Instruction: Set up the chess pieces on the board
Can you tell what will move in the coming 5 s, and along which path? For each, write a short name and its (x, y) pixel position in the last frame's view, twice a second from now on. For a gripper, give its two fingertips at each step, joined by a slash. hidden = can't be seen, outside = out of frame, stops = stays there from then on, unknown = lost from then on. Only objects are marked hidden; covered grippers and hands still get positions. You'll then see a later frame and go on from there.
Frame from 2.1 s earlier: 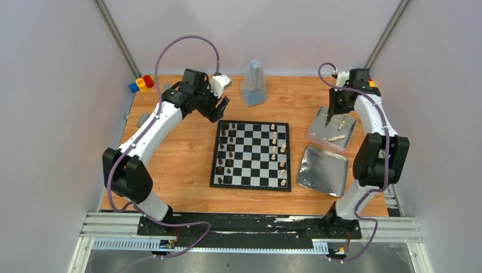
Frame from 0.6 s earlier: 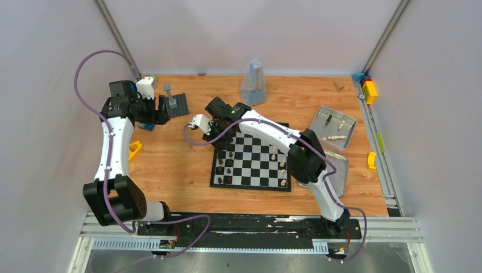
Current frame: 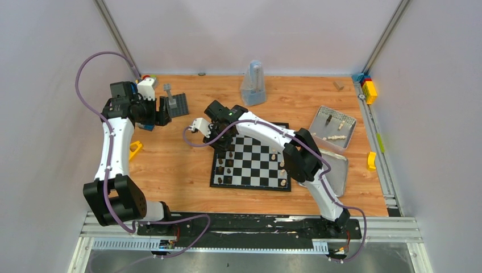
robot's right gripper: (220, 152)/(221, 150) (220, 153)/(221, 150) (220, 155)/(222, 148) (239, 128)/(243, 120) (322, 117)/(333, 116) (325, 120)/(336, 120) (327, 114)/(335, 114) (327, 116)/(332, 116) (329, 116)/(331, 116) (322, 105)/(324, 104) (262, 106)/(264, 104)

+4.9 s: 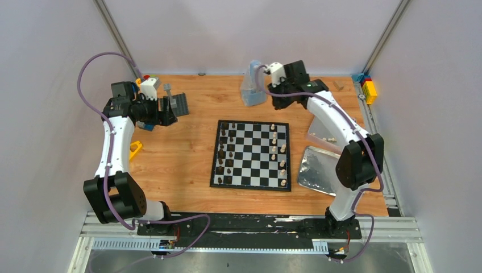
robot's left gripper: (160, 117)/(176, 119) (154, 118)/(172, 120) (153, 118)/(171, 119) (153, 118)/(171, 120) (153, 118)/(171, 120) (154, 119)/(172, 120) (154, 119)/(172, 120) (153, 119)/(172, 120) (155, 117)/(173, 119) (164, 114)/(182, 119) (173, 112)/(189, 118)
robot's right gripper: (274, 104)/(276, 103) (221, 121)/(222, 119) (220, 131)/(221, 129) (220, 136)/(221, 134) (220, 138)/(221, 136) (220, 138)/(221, 136) (219, 140)/(221, 135) (216, 127)/(220, 120) (258, 113)/(267, 103) (306, 118)/(318, 115) (315, 127)/(324, 126)

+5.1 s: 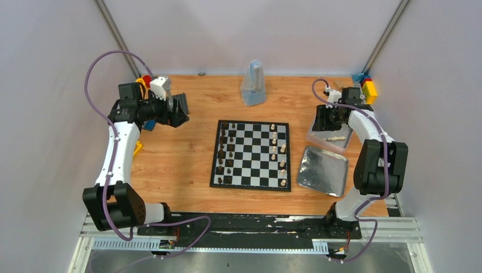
cream chess piece: (313, 134) (313, 134) (313, 134) (313, 134) (313, 133) (310, 129) (307, 125) (295, 127) (280, 140) stops
robot's right gripper: (313, 129)/(321, 129) (311, 133)/(317, 133) (313, 133)/(315, 133) (312, 133)/(315, 133) (313, 134)/(315, 134) (314, 129)/(316, 129) (318, 124)/(320, 124) (294, 125)/(295, 125) (279, 138)/(281, 137) (280, 134)/(282, 133) (282, 135)/(283, 133)

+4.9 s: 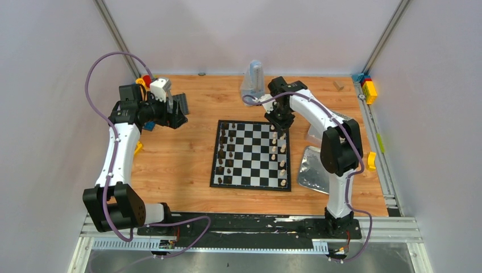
cream chess pawn: hidden hidden hidden hidden hidden hidden hidden (333, 140) (331, 147) (329, 154) (329, 155)
cream chess pawn: hidden hidden hidden hidden hidden hidden hidden (341, 138) (338, 145) (336, 151) (335, 150)
open metal tin: (332, 129) (332, 129) (332, 129) (332, 129) (332, 129) (332, 129) (332, 129) (332, 130) (328, 138) (325, 145) (325, 146)
silver tin lid: (322, 171) (322, 171) (322, 171) (322, 171) (322, 171) (322, 171) (322, 171) (322, 172) (322, 180) (322, 187) (322, 188)
robot's right gripper: (282, 135)/(283, 133) (282, 137)/(284, 135) (282, 138)/(283, 136) (282, 138)/(283, 137) (281, 139)/(283, 137) (279, 132)/(285, 126) (327, 117)/(335, 116) (322, 140)/(326, 140) (319, 156)/(323, 155) (320, 148)/(330, 146) (328, 152)/(339, 153)

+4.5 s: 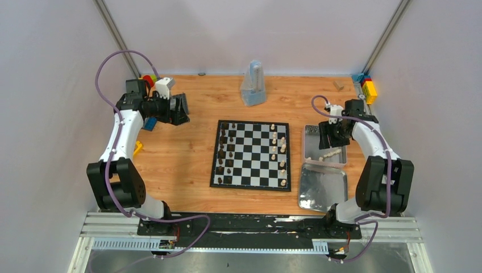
cream chess pawn: (328, 155) (329, 155) (329, 155) (330, 155) (330, 154) (321, 124) (308, 102) (304, 96) stops
cream chess pawn: (336, 152) (335, 150) (334, 149) (332, 149) (331, 148) (323, 118) (310, 97) (307, 91) stops
robot's left gripper: (174, 115)/(190, 120) (176, 115)/(191, 119) (176, 114)/(191, 119) (176, 114)/(191, 119) (177, 114)/(191, 118) (202, 109)/(214, 115) (258, 92)/(266, 95) (285, 93)/(289, 89) (299, 97)/(302, 92) (301, 99)/(303, 93) (300, 101)/(303, 96)
robot's right gripper: (320, 148)/(331, 146) (328, 152)/(339, 153) (327, 148)/(336, 150) (329, 148)/(333, 149) (330, 145)/(333, 146) (332, 110)/(335, 110) (312, 91)/(313, 92) (308, 83)/(309, 85) stops

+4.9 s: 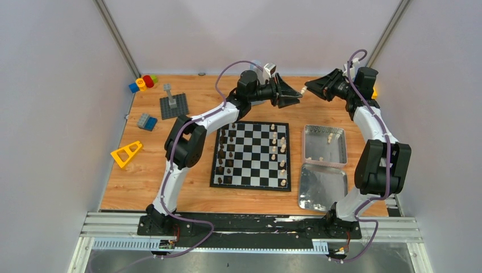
cream chess pawn: (302, 93) (301, 93) (301, 94) (299, 98) (298, 102) (271, 114) (249, 145) (248, 152) (248, 159) (249, 163) (249, 163)
cream chess pawn: (305, 89) (304, 90) (303, 90) (303, 91) (303, 93) (317, 93) (321, 101) (321, 104) (321, 108) (317, 111) (305, 114)
robot's left gripper: (300, 101)/(303, 95) (300, 101)/(302, 97) (302, 101)/(303, 99) (302, 101)/(303, 99) (299, 107)/(300, 106) (269, 121)/(270, 121) (241, 149)/(242, 150) (246, 161)/(246, 162) (245, 161)/(245, 163) (245, 157)/(244, 166) (247, 135)/(249, 150)
robot's right gripper: (307, 83)/(307, 86) (305, 86)/(305, 88) (305, 86)/(305, 88) (304, 86)/(305, 88) (305, 87)/(306, 89) (319, 88)/(320, 89) (323, 95)/(324, 96) (323, 102)/(325, 103) (322, 104)/(324, 104) (322, 105)/(324, 105) (308, 109)/(310, 109)

